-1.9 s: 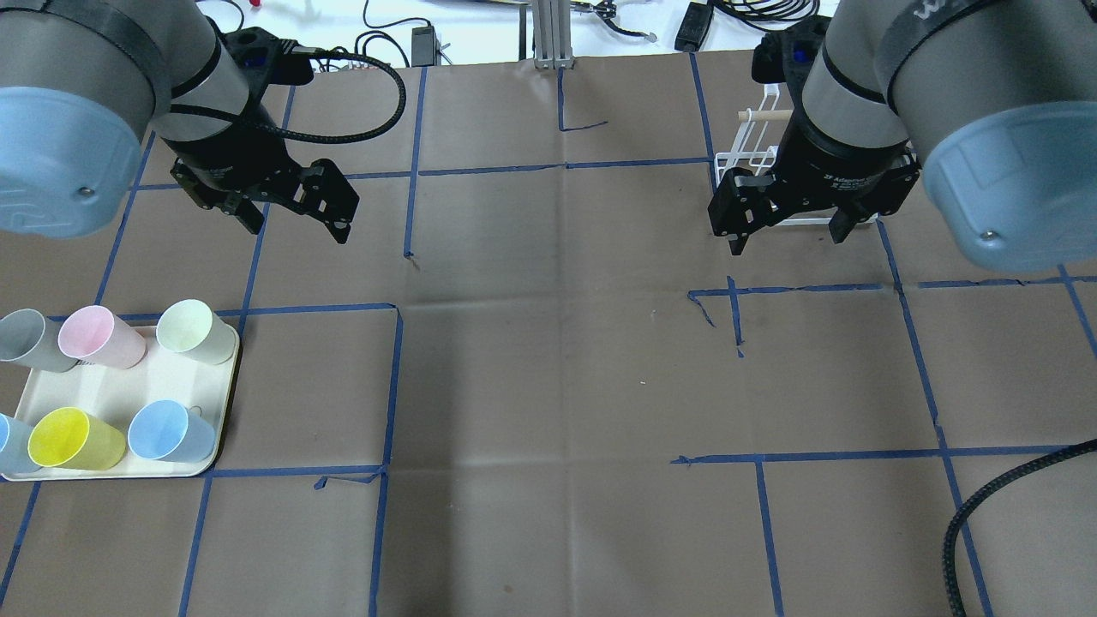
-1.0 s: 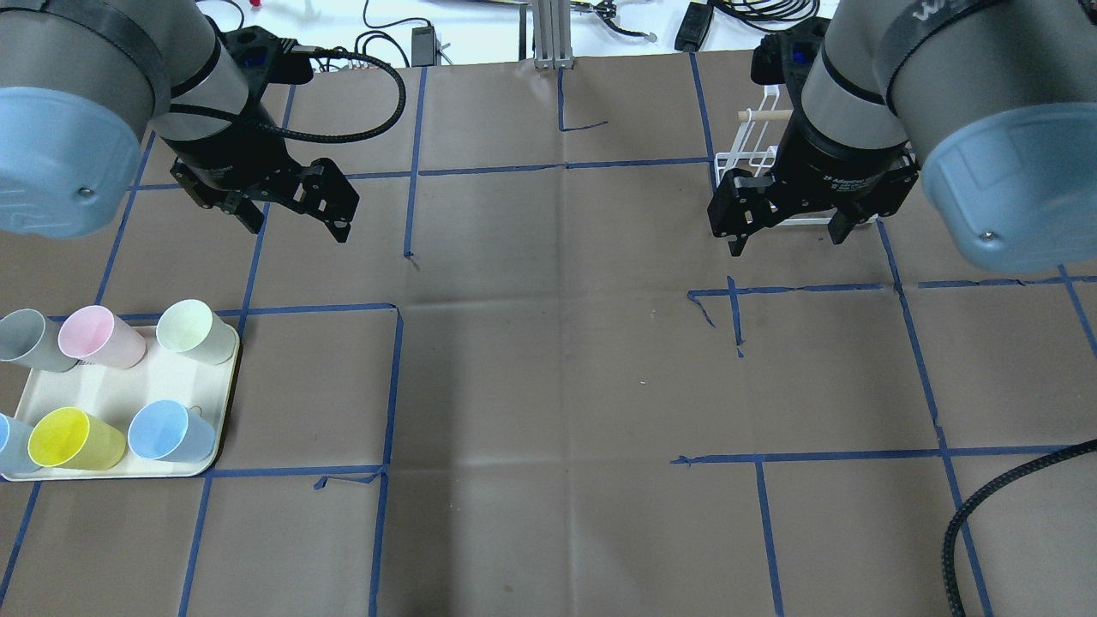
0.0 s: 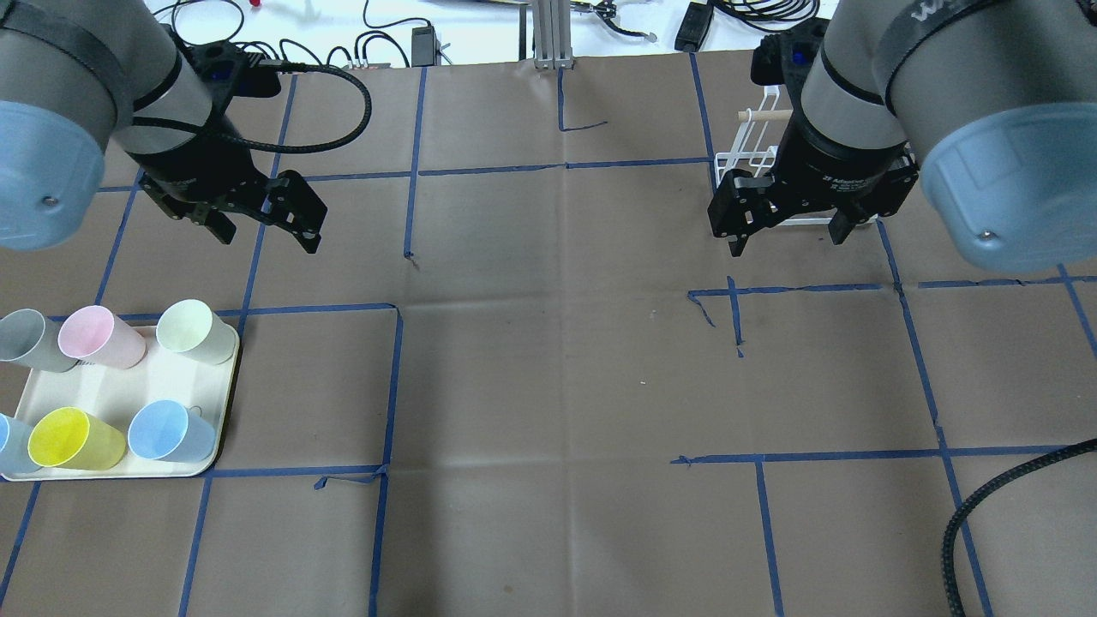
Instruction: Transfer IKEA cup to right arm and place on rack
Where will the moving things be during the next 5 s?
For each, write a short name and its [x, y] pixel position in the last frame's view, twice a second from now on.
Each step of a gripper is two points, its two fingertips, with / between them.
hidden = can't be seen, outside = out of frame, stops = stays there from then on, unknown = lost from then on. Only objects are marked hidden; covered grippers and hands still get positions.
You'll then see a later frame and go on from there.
white cup: [197, 333] [197, 333] [197, 333] [197, 333] [197, 333] [197, 333] [193, 334] [203, 285] [217, 220] [236, 158] [313, 120]
robot's left gripper: [235, 239]/[313, 247] [138, 265]/[210, 269] [118, 294]/[187, 299] [140, 319]/[204, 320] [169, 327]/[228, 328] [178, 329]/[234, 330] [197, 332]/[219, 333] [197, 320]/[198, 320] [181, 259]/[182, 259] [245, 147]/[247, 147] [313, 106]/[314, 107]
robot's right gripper: [736, 249]/[827, 239] [736, 249]/[827, 239] [736, 249]/[827, 239] [736, 249]/[827, 239] [736, 249]/[827, 239] [736, 250]/[827, 240] [735, 250]/[826, 240] [734, 250]/[825, 241] [725, 238]/[815, 230] [663, 174]/[741, 190] [602, 142]/[655, 195]

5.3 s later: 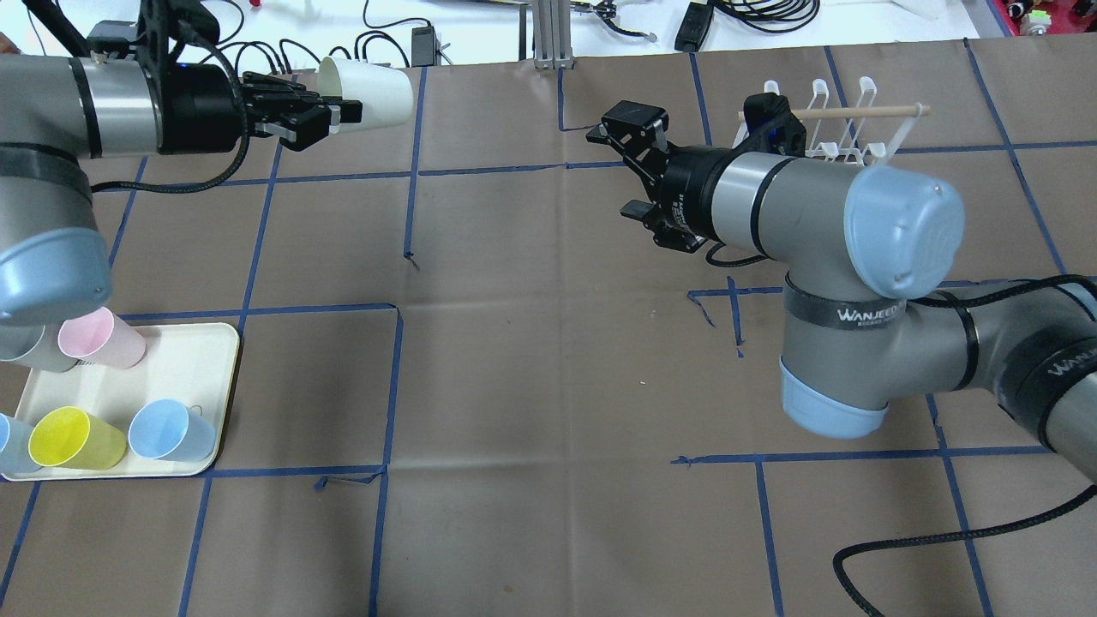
white cup: [367, 94] [418, 114] [457, 127] [491, 137] [523, 148] [524, 149] [524, 149] [524, 145] [523, 141] [547, 126] [610, 92]
robot's left gripper: [360, 111]/[361, 112] [408, 135]/[409, 136] [458, 147]/[459, 148] [496, 161]/[497, 162] [521, 172]/[522, 173] [522, 172]/[523, 173] [522, 171]/[523, 172] [520, 166]/[522, 168] [508, 154]/[523, 167] [450, 131]/[479, 152] [378, 115]/[408, 135]
robot's right gripper: [595, 136]/[625, 204] [608, 117]/[611, 196] [601, 127]/[602, 203] [563, 114]/[569, 188] [537, 105]/[546, 178] [531, 106]/[540, 178] [523, 114]/[531, 175] [520, 117]/[528, 170] [520, 114]/[527, 166] [535, 94]/[542, 147] [599, 50]/[615, 96]

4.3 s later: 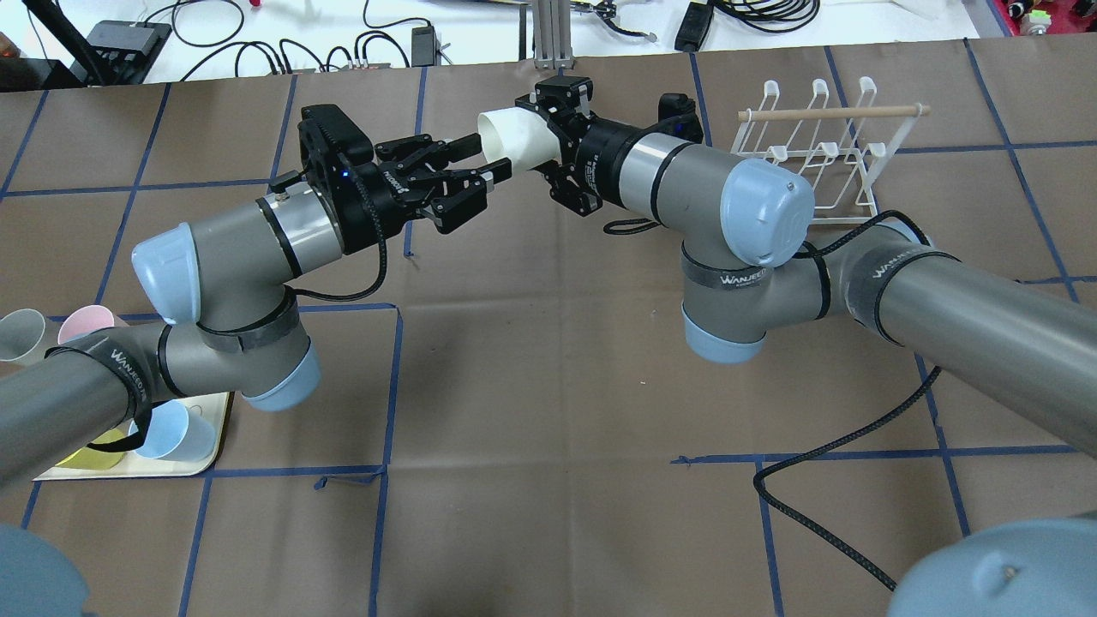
white cup: [523, 139] [586, 105] [648, 74] [705, 50] [762, 26] [786, 25] [783, 44] [776, 66] [769, 90] [763, 111] [763, 111]
robot's left gripper: [484, 143]/[507, 162] [393, 115]/[424, 137] [360, 118]/[395, 132] [332, 142]/[383, 137] [311, 172]/[375, 162] [257, 207]/[334, 193] [245, 234]/[325, 220] [182, 311]/[266, 306] [95, 378]/[175, 375] [76, 417]/[152, 414] [132, 438]/[201, 436]
robot's right gripper: [523, 103]/[530, 156] [572, 68]/[581, 120] [647, 37]/[683, 58] [739, 6]/[787, 4] [757, 12]/[806, 6] [760, 30]/[807, 23] [756, 44]/[802, 38] [753, 57]/[798, 51] [746, 61]/[808, 53] [750, 36]/[815, 27] outside

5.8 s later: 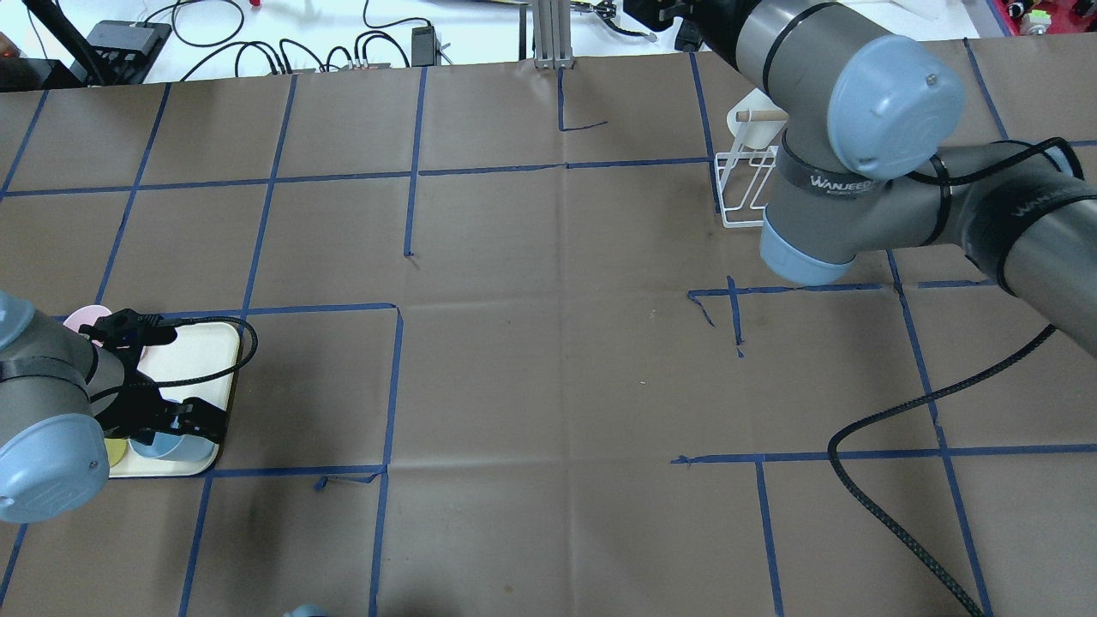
light blue cup: [170, 432] [164, 425] [158, 417] [126, 358] [113, 254] [156, 160] [242, 106] [299, 94] [339, 86] [390, 93] [443, 94]
robot's left gripper: [157, 439]/[221, 436] [168, 436]/[212, 435] [185, 428]/[187, 428] [150, 355]/[152, 355] [105, 244]/[107, 244] [169, 160]/[170, 160] [245, 119]/[246, 120] [302, 115]/[303, 117] [340, 113]/[340, 114] [374, 114]/[375, 116] [437, 120]/[438, 121]
robot's right gripper: outside outside outside/[599, 27] outside/[584, 32] outside/[583, 34] outside/[583, 35] outside/[582, 37] outside/[579, 44] outside/[581, 49] outside/[583, 67] [572, 26]/[588, 105]

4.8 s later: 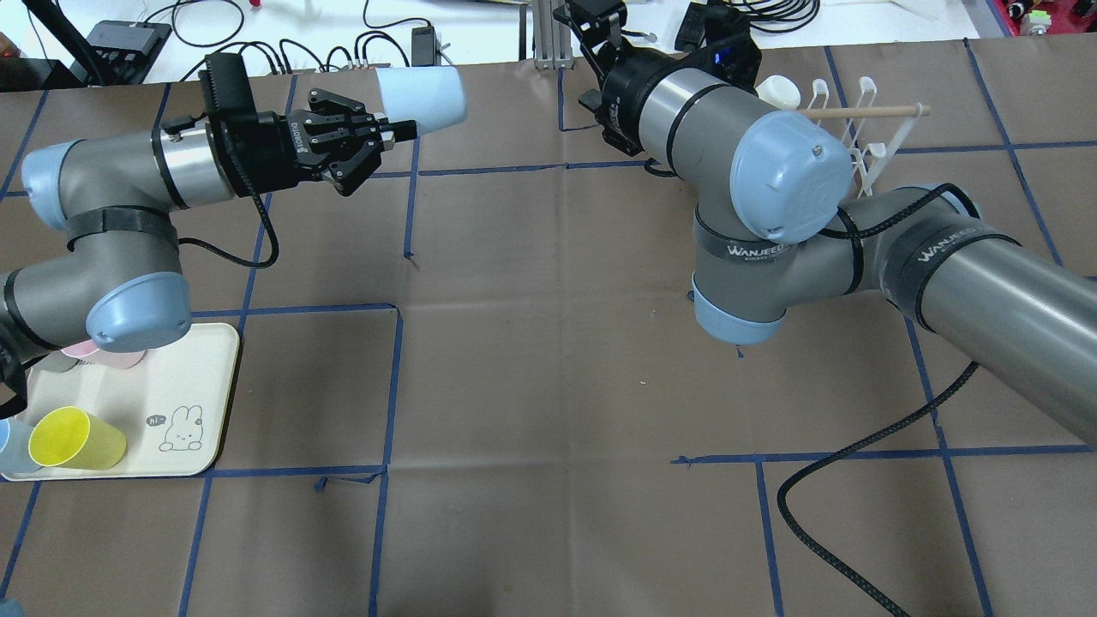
light blue cup: [422, 99] [470, 97] [518, 110] [529, 129] [531, 132] [534, 134] [539, 136] [543, 139] stops
robot's left gripper: [414, 124]/[414, 125] [462, 114]/[462, 116] [509, 138]/[510, 139] [520, 156]/[520, 157] [521, 157]/[522, 159] [522, 159]/[522, 160] [528, 162]/[528, 163] stops
robot's right gripper: [564, 12]/[585, 91] [579, 26]/[588, 106] [584, 44]/[585, 124] [586, 73]/[587, 150] [593, 93]/[594, 167] [589, 92]/[586, 168] [577, 91]/[574, 167] [567, 100]/[566, 175] [558, 94]/[558, 170] [553, 100]/[553, 174] [549, 103]/[550, 174]

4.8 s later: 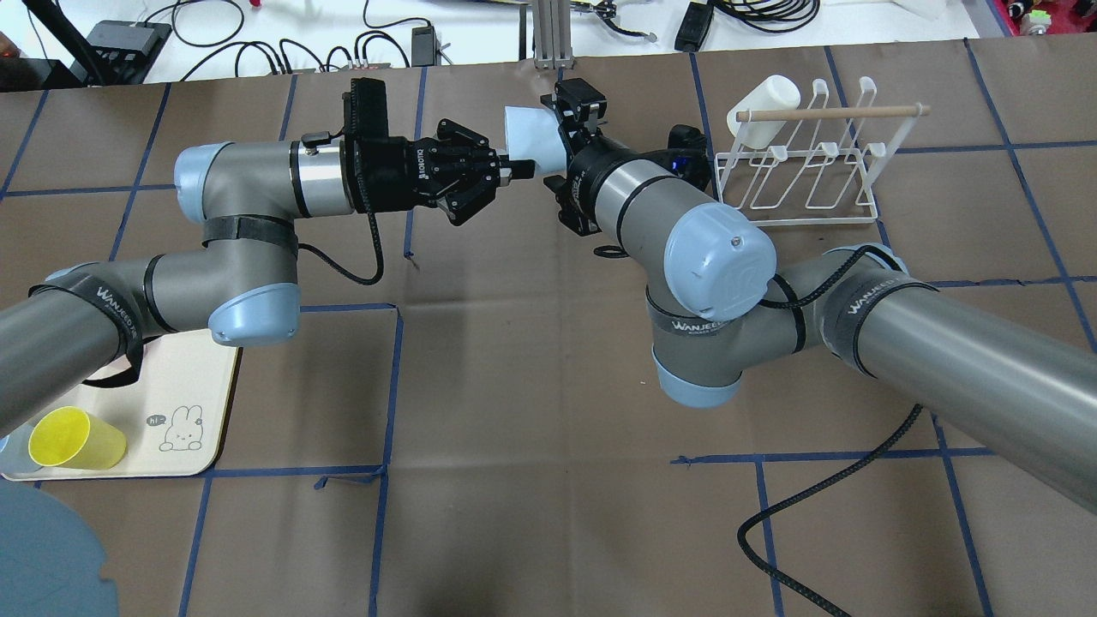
light blue cup: [545, 141] [545, 142] [543, 140] [542, 137] [542, 137] [569, 123] [660, 85] [742, 57] hidden hidden [897, 29]
robot's left gripper: [534, 165]/[535, 167] [534, 165]/[535, 166] [533, 159]/[533, 161] [526, 146]/[532, 170] [466, 118]/[482, 161] [348, 107]/[375, 144] [257, 122]/[300, 139] [217, 138]/[275, 131] [223, 174]/[292, 158] [189, 202]/[271, 185] [202, 195]/[288, 185]
robot's right gripper: [550, 102]/[551, 176] [547, 108]/[548, 165] [545, 104]/[547, 159] [545, 104]/[547, 159] [544, 104]/[546, 159] [570, 90]/[572, 144] [658, 45]/[680, 89] [752, 17]/[800, 31] outside [879, 4]/[932, 2] [866, 25]/[915, 23]

